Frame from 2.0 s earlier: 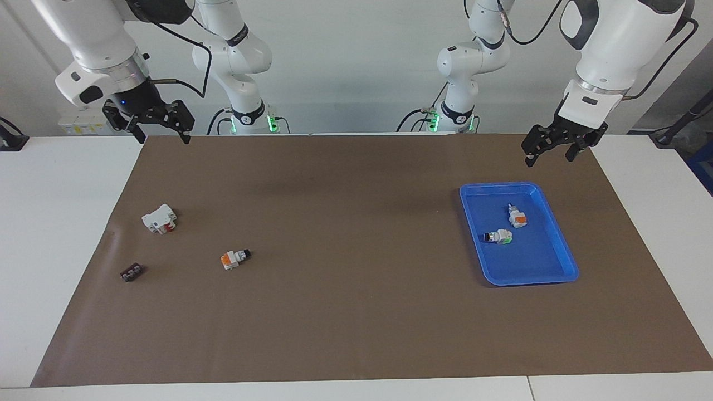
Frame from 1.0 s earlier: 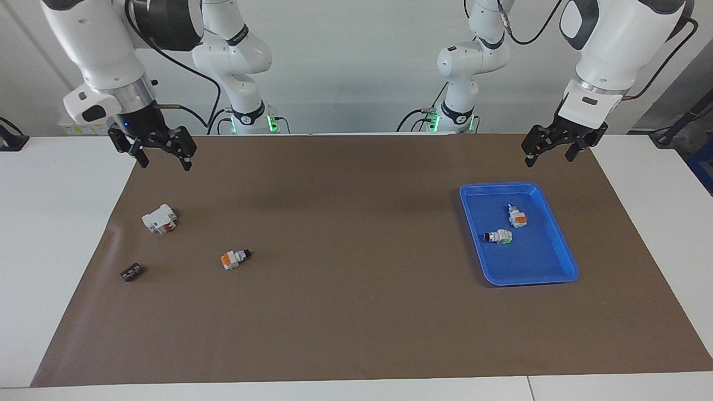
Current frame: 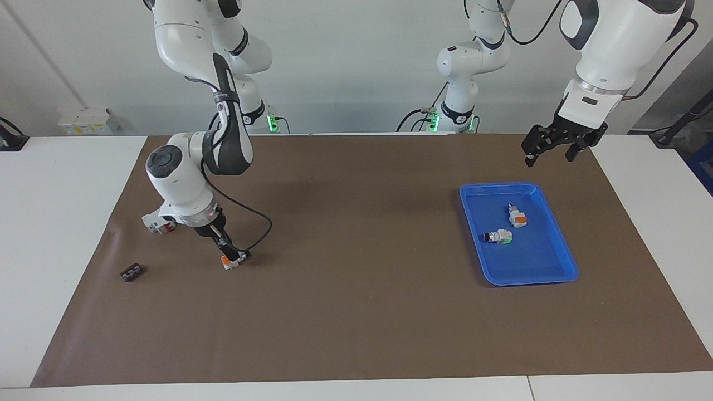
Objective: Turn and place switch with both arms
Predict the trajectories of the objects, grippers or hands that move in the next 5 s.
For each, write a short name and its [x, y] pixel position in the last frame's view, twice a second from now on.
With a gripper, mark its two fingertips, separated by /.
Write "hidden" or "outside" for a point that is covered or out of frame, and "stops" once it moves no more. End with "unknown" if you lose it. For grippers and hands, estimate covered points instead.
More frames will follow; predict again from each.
small white and orange switch with black knob: [235, 258] [235, 258] [234, 256] [246, 243] [284, 203] [340, 160] [390, 143] [408, 140] stops
robot's left gripper: [532, 163]/[570, 157] [532, 163]/[570, 157] [532, 163]/[570, 157] [532, 163]/[570, 157] [532, 163]/[570, 157] [531, 163]/[570, 157] [509, 160]/[544, 156] [483, 153]/[505, 147] [496, 144]/[506, 135] [478, 135]/[483, 120] [451, 138]/[450, 122]
robot's right gripper: [221, 238]/[235, 259] [224, 247]/[236, 268] [226, 250]/[237, 267] [236, 250]/[241, 261] [275, 203]/[277, 214] [337, 157]/[338, 168] [388, 143]/[391, 152] [408, 141]/[412, 150] stops

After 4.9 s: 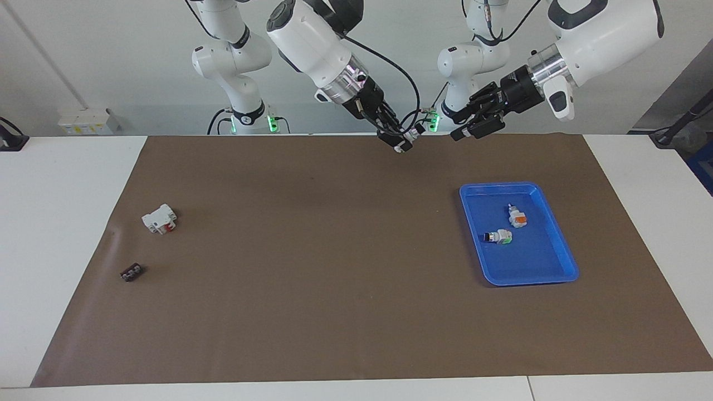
robot's left gripper: [453, 138]/[454, 120] [457, 144]/[451, 130] [445, 145]/[438, 130] [436, 144]/[429, 129] [432, 136]/[425, 121] [424, 133]/[418, 118] [424, 132]/[418, 118] [424, 130]/[419, 115] [426, 127]/[419, 109] stops

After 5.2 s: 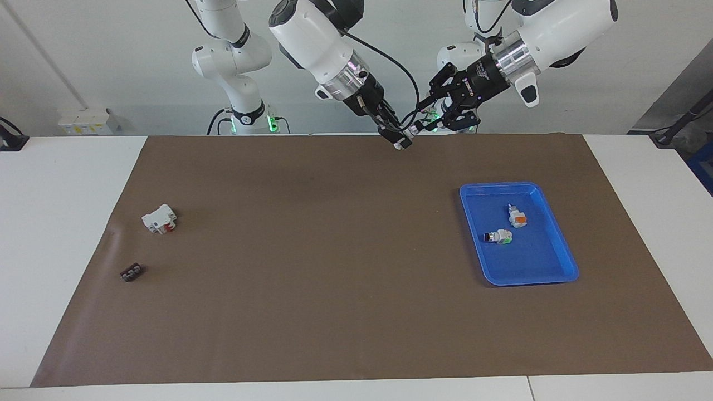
small white and orange switch with black knob: [409, 134] [409, 134] [409, 134] [409, 134] [409, 134] [409, 134] [410, 134] [412, 134] [415, 135] [419, 137] [432, 145]
robot's left gripper: [427, 130]/[419, 109] [429, 131]/[420, 111] [429, 132]/[420, 113] [425, 132]/[416, 113] [420, 133]/[412, 117] [420, 131]/[416, 122] [420, 128]/[418, 124] [421, 128]/[419, 124] [426, 130]/[424, 127] [430, 132]/[428, 129] [435, 133]/[432, 131]
robot's right gripper: [405, 136]/[408, 146] [405, 136]/[408, 146] [405, 136]/[408, 146] [405, 136]/[408, 146] [405, 136]/[408, 146] [405, 136]/[408, 145] [405, 136]/[409, 145] [406, 135]/[410, 145] [410, 137]/[414, 147] [414, 138]/[418, 148] [418, 140]/[422, 150]

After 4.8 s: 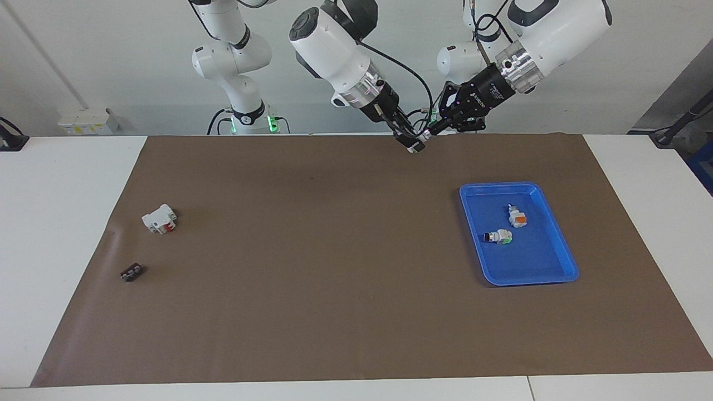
small white and orange switch with black knob: [422, 138] [449, 155] [454, 165] [472, 179] [483, 186] [486, 192] [475, 200] [476, 206] stops
robot's left gripper: [434, 133]/[431, 130] [465, 148]/[462, 145] [465, 156]/[462, 154] [483, 168]/[480, 166] [502, 180]/[500, 177] [499, 184]/[499, 182] [503, 190]/[506, 176] [500, 165]/[517, 154] [510, 130]/[534, 123] [522, 129]/[552, 128] [514, 156]/[543, 155]
robot's right gripper: [417, 140]/[421, 149] [404, 133]/[411, 149] [362, 139]/[379, 154] [288, 167]/[317, 175] [222, 176]/[259, 176] [157, 146]/[195, 148] [141, 138]/[183, 139] stops

